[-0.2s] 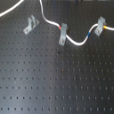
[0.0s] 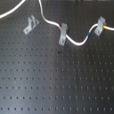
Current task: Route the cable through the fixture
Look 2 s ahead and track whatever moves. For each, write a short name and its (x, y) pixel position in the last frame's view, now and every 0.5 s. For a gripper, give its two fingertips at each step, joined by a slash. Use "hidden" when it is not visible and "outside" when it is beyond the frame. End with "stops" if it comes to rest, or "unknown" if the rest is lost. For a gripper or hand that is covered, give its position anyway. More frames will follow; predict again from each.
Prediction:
white cable with colored bands: (57, 24) (56, 23) (56, 23) (56, 24) (55, 22)
robot gripper: outside outside (30, 12)/(32, 12) (28, 10)/(31, 10) (29, 14)/(32, 14)

